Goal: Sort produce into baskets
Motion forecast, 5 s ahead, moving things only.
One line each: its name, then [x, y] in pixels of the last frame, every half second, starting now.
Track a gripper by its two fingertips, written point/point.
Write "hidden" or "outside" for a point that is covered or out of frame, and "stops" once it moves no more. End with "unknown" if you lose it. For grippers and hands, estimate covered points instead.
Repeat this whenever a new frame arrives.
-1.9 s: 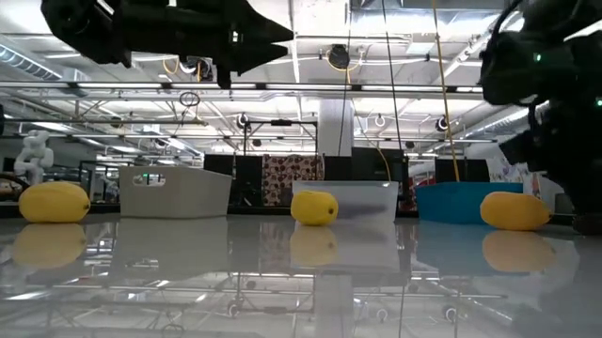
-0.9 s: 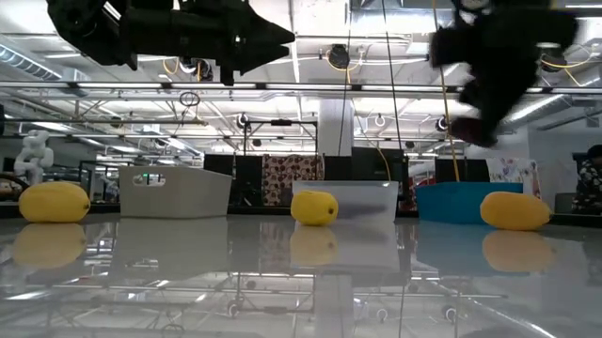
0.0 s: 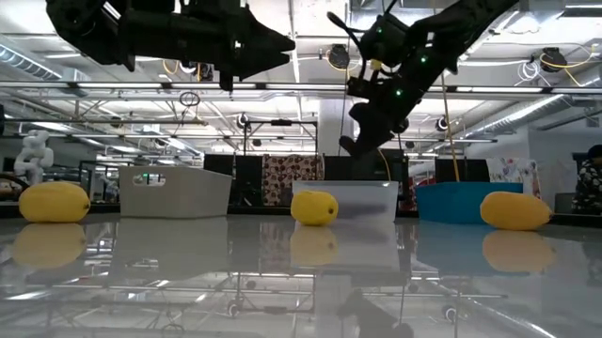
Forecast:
dark purple sweet potato: [357, 149] [344, 203] [338, 209] stops
robot's left gripper: [289, 56]/[294, 43] [289, 56]/[294, 44] [290, 63]/[294, 51] [291, 65]/[294, 53] [291, 70]/[294, 58] [291, 62]/[293, 49] [291, 64]/[293, 50] [291, 64]/[293, 51] [291, 64]/[293, 50] [291, 61]/[293, 46] [291, 57]/[293, 43]
robot's right gripper: [351, 158]/[354, 158] [350, 161]/[355, 162] [385, 148]/[389, 151] [562, 91]/[541, 113] outside outside outside outside outside outside outside

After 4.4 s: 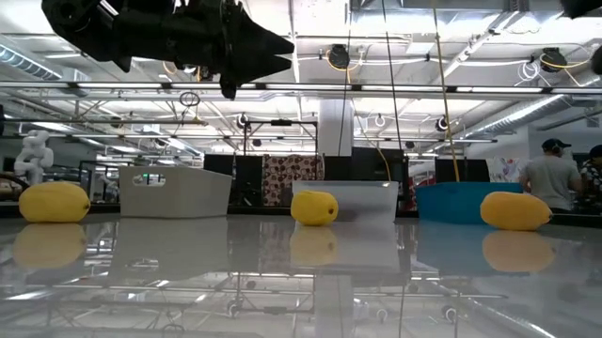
reddish purple sweet potato: hidden hidden hidden hidden hidden [500, 178] [425, 156] [369, 152] [356, 204] [352, 214] [352, 214]
robot's left gripper: [291, 61]/[293, 46] [291, 57]/[293, 43] [291, 57]/[293, 43] [291, 53]/[292, 38] [291, 53]/[292, 38] [291, 52]/[292, 37] [291, 44]/[293, 31] [290, 41]/[293, 31] [290, 37]/[293, 27] [292, 31]/[293, 20] [292, 30]/[293, 17]
robot's right gripper: outside outside outside outside outside [488, 200]/[484, 200] [374, 127]/[374, 130] [338, 138]/[342, 139] [347, 150]/[357, 155] [441, 147]/[453, 153] [495, 179]/[510, 178]

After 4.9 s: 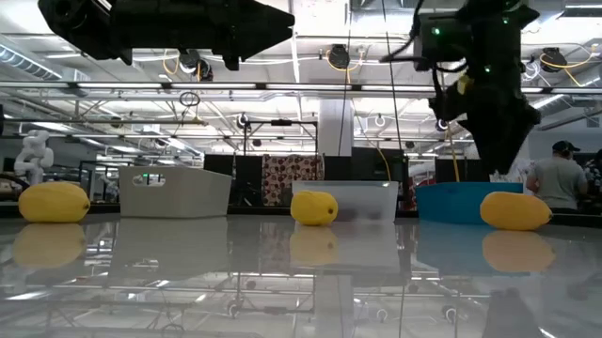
orange mango: [515, 211] [515, 211] [512, 208] [498, 192] [444, 136] [462, 153] hidden hidden hidden hidden hidden
robot's left gripper: [292, 30]/[293, 17] [292, 30]/[293, 18] [292, 34]/[293, 22] [292, 35]/[293, 24] [292, 36]/[293, 25] [292, 40]/[293, 29] [286, 75]/[287, 65] [236, 90]/[242, 81] stops
robot's right gripper: [491, 175]/[503, 175] [495, 198]/[516, 199] [498, 213]/[518, 213] [487, 191]/[496, 194] [434, 135]/[445, 134] [452, 154]/[466, 149] [444, 152]/[463, 155] [437, 122]/[452, 138] outside outside outside

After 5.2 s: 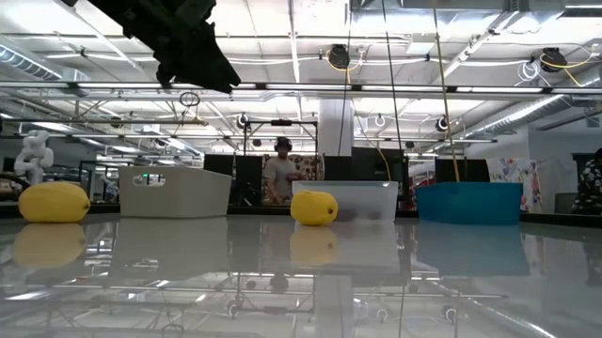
yellow mango: hidden hidden [581, 146] [511, 151] [458, 156] hidden hidden hidden hidden hidden hidden
robot's left gripper: [232, 89]/[240, 82] [232, 89]/[240, 82] [235, 86]/[243, 78] [239, 95]/[247, 88] [238, 94]/[245, 90] [184, 100]/[195, 95] [197, 88]/[206, 81] [205, 81]/[213, 73] stops
robot's right gripper: outside outside outside [458, 150]/[462, 148] [453, 163]/[460, 159] [454, 166]/[467, 161] [422, 148]/[439, 152] [322, 100]/[340, 113] [311, 183]/[333, 183] [302, 191]/[325, 192] [294, 210]/[321, 209]

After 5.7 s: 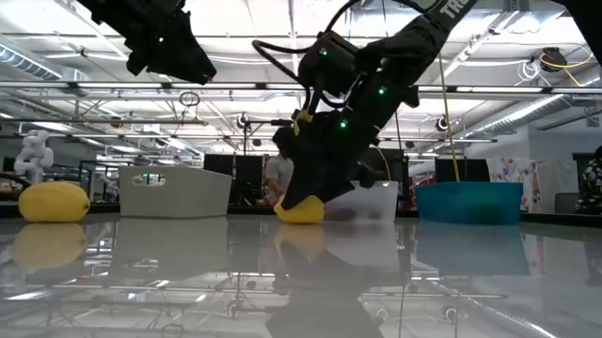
yellow lemon: [300, 207] [356, 112] [451, 130] [470, 170] hidden hidden hidden hidden hidden hidden hidden
robot's left gripper: [208, 81]/[216, 73] [208, 81]/[216, 73] [210, 79]/[218, 71] [210, 80]/[218, 72] [212, 84]/[219, 78] [149, 122]/[141, 110] [64, 151]/[59, 149] [62, 151]/[56, 148] [19, 150]/[8, 143] outside outside
robot's right gripper: [288, 212]/[304, 214] [343, 113]/[353, 121] [442, 134]/[454, 130] [461, 177]/[476, 169] [442, 153]/[460, 150] [325, 85]/[340, 101] [88, 50]/[130, 93] outside outside outside outside

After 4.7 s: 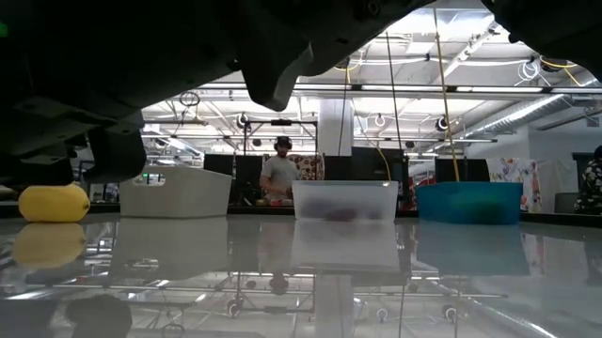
oblong yellow fruit: hidden hidden hidden hidden hidden [13, 202] [19, 203] [35, 204] [56, 204] stops
robot's right gripper: outside outside outside outside outside outside/[69, 166] outside/[57, 158] [4, 201]/[66, 162] [13, 214]/[67, 186] [40, 217]/[89, 199] [85, 216]/[116, 205]

